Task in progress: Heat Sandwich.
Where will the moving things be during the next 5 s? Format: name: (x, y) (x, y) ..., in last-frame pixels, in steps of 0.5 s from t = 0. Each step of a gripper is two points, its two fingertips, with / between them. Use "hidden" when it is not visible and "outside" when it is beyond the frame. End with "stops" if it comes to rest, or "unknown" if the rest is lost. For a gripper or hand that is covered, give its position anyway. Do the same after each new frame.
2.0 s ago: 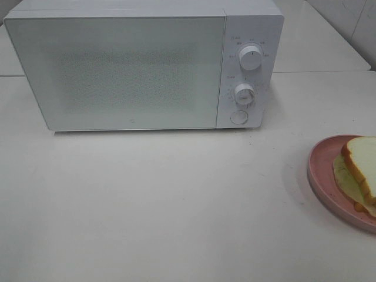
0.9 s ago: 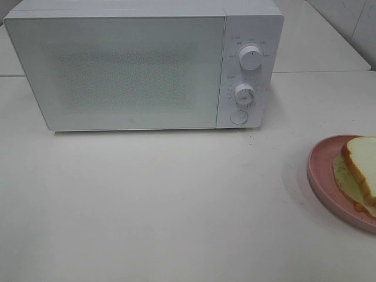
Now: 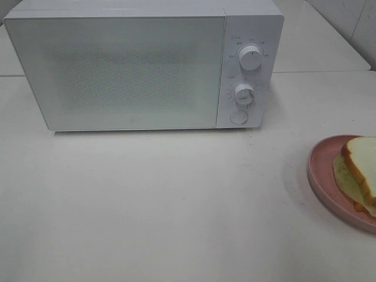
black robot gripper: outside outside outside (318, 72)/(323, 66) (287, 94)/(292, 89) (261, 110)/(266, 105) (259, 110)/(264, 106) (268, 110)/(272, 104) (270, 124)/(272, 119) (269, 143)/(270, 137) (253, 134)/(253, 129)

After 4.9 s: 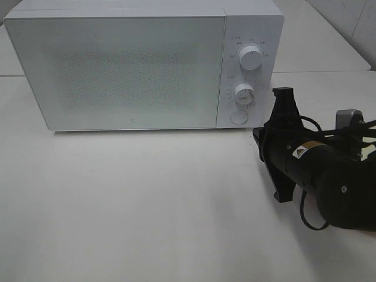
white microwave door: (122, 73) (122, 73) (122, 73) (122, 73) (122, 73) (122, 73) (98, 99) (74, 125) (65, 135) stops
black robot gripper: (256, 135)/(257, 130) (240, 128)/(240, 123) (239, 120)/(239, 116) (238, 120)/(239, 116) (238, 119)/(238, 116) (237, 119)/(238, 115) (237, 119)/(237, 115) (236, 119)/(237, 115) (236, 119)/(237, 115) (237, 119)/(237, 115) (239, 129)/(239, 124)

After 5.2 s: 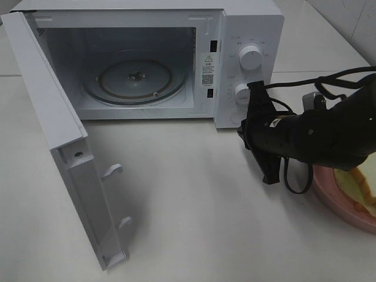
black robot gripper: (240, 133)/(240, 128) (224, 138)/(227, 131) (252, 157)/(259, 149) (300, 181)/(320, 173) (298, 174)/(356, 157) (298, 191)/(354, 173) (298, 200)/(349, 182) (297, 206)/(342, 190) (303, 207)/(335, 193) (315, 203)/(326, 195) (324, 200)/(331, 193)

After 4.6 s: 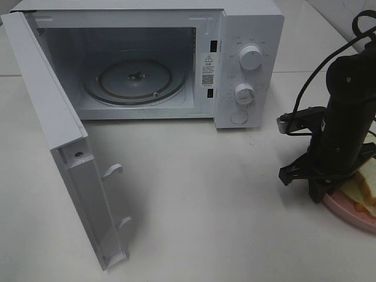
pink plate with sandwich: (362, 182) (367, 178) (372, 174) (373, 165) (373, 163) (365, 169) (345, 172) (315, 169) (277, 163) (243, 155) (227, 147)
black robot gripper: (317, 202)/(324, 196) (326, 199)/(332, 192) (334, 196)/(340, 189) (341, 192)/(347, 185) (348, 202)/(355, 195) (350, 216)/(357, 209) (343, 223)/(347, 214) (327, 213)/(330, 203) (306, 192)/(308, 182) (280, 175)/(281, 165) (269, 162)/(271, 152)

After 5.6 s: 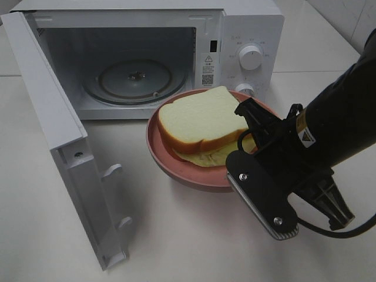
pink plate with sandwich: (213, 137) (198, 130) (176, 120) (159, 112) (147, 108) (142, 99) (139, 89) (135, 85) (134, 81) (139, 75) (139, 75)
black robot gripper: (262, 148)/(264, 139) (245, 140)/(247, 131) (217, 129)/(219, 120) (196, 120)/(197, 111) (177, 114)/(179, 107) (168, 107)/(170, 99) (161, 98)/(162, 91) (154, 95)/(155, 88) (149, 91)/(150, 84) (151, 86)/(153, 79) (151, 87)/(152, 78)

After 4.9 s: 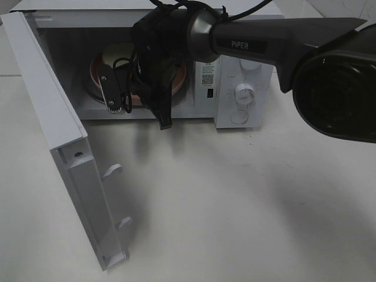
black robot gripper: (151, 86)/(152, 79) (151, 92)/(152, 73) (151, 95)/(152, 66) (150, 95)/(152, 62) (155, 99)/(159, 60) (168, 106)/(172, 61) (184, 115)/(190, 64) (210, 127)/(221, 71) (251, 141)/(269, 80) (301, 152)/(331, 89) outside

